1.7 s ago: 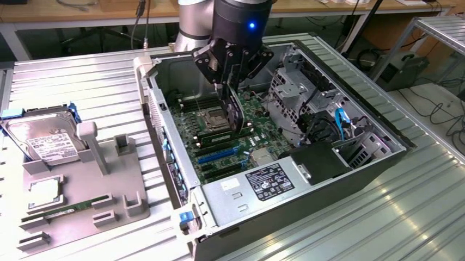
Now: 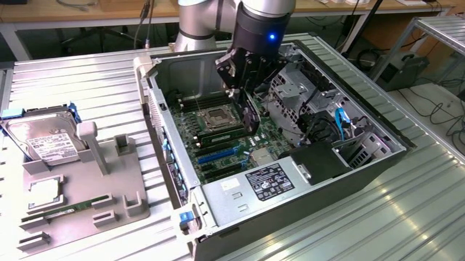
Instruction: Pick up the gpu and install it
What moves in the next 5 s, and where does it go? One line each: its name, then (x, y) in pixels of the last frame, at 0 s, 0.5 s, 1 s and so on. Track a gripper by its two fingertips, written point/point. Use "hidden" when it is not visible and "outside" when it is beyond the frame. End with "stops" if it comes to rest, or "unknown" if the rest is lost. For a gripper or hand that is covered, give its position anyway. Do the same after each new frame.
graphics card: (246, 104) (248, 105) (253, 106) (255, 106) stops
gripper: (247, 98)/(239, 99) (251, 99)/(243, 100) (254, 100)/(247, 101) (258, 100)/(251, 101) stops

